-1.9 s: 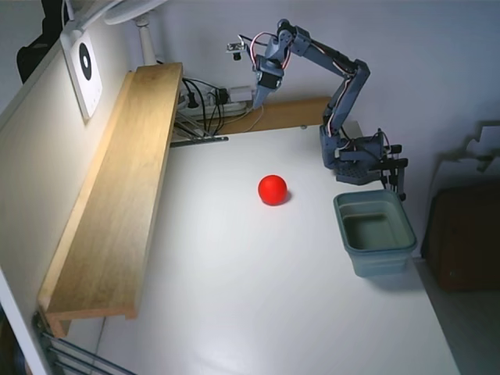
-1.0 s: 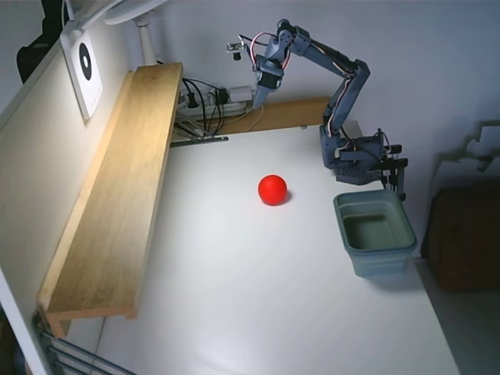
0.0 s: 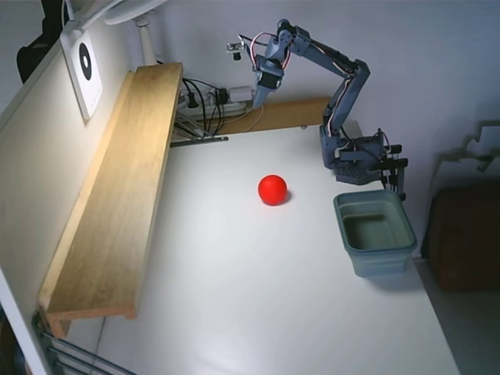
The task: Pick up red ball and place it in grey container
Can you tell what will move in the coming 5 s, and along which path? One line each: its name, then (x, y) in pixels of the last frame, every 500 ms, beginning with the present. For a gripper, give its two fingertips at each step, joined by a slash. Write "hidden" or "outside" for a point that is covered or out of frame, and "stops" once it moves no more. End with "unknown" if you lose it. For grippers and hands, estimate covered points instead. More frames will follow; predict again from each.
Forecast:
gripper: (255, 110)/(255, 110) (255, 110)/(255, 110) (255, 114)/(255, 114) (259, 122)/(259, 122) (259, 124)/(262, 128) (260, 123)/(272, 137) (266, 131)/(278, 145) (268, 144)/(280, 159) (269, 148)/(281, 164) (269, 149)/(281, 165) (265, 148)/(276, 163)

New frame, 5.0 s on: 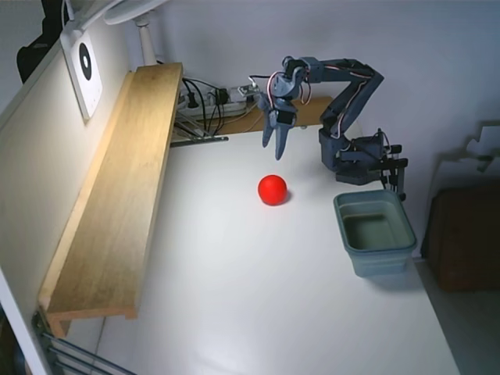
red ball: (273, 190) (273, 190) (273, 190) (273, 190) (273, 190) (273, 190) (272, 190) (271, 189) (270, 188) (267, 169) (264, 144)
gripper: (265, 148)/(276, 163) (263, 150)/(273, 166) (263, 150)/(272, 166) (262, 157)/(272, 173) (265, 169)/(275, 185) (267, 180)/(276, 197) (267, 182)/(277, 200) (266, 184)/(272, 195) (266, 184)/(272, 195) (265, 168)/(272, 179) (260, 140)/(267, 150)

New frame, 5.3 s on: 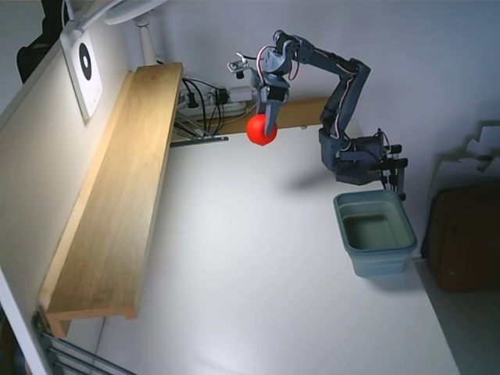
red ball: (262, 130) (270, 135) (299, 145) (342, 150) (363, 150) (367, 160) (370, 174) (376, 200) (374, 222) stops
gripper: (258, 127)/(265, 137) (263, 133)/(273, 142) (287, 146)/(307, 153) (328, 155)/(355, 156) (352, 155)/(380, 154) (353, 162)/(381, 161) (355, 178)/(384, 177) (357, 190)/(400, 188) (357, 192)/(401, 190) (341, 191)/(382, 191) (299, 177)/(328, 181)

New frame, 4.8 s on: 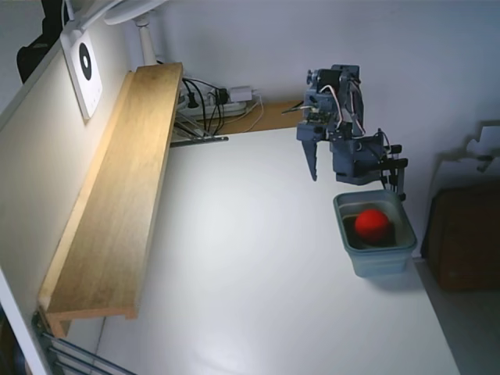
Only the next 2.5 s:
gripper: (317, 184)/(351, 187) (274, 163)/(293, 169) (251, 138)/(257, 143) (249, 118)/(250, 120) (251, 108)/(251, 108) (253, 106)/(253, 106)

